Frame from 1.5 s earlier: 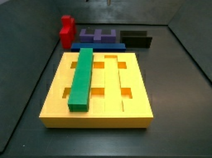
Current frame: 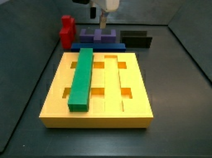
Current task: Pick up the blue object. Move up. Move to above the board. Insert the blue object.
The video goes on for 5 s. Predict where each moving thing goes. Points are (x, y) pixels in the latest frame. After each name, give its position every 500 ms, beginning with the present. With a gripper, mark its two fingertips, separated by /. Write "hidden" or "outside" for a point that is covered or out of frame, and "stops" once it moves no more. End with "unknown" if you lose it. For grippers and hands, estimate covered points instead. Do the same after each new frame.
robot gripper: (103, 28)/(93, 18) (97, 35)/(92, 25) (91, 43)/(90, 32) (86, 50)/(90, 38) (86, 53)/(90, 43) (87, 53)/(90, 45) (88, 51)/(89, 46) (88, 50)/(89, 47) (88, 50)/(89, 46) outside outside

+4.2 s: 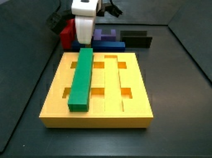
long blue bar: (98, 46) hidden hidden hidden hidden hidden hidden hidden hidden (100, 15) (110, 42)
robot gripper: (88, 50)/(89, 46) outside outside outside outside outside outside outside outside outside (122, 47)/(97, 47)

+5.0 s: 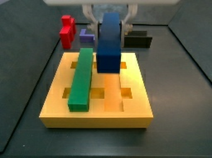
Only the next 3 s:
long blue bar: (110, 42) (109, 57) (109, 73) (112, 77) (113, 79) stops
robot gripper: (122, 47)/(97, 47) (121, 63)/(98, 62) (119, 79)/(99, 78) (122, 83)/(102, 83) (124, 85)/(103, 84) (124, 86)/(104, 86) (125, 88)/(104, 87)

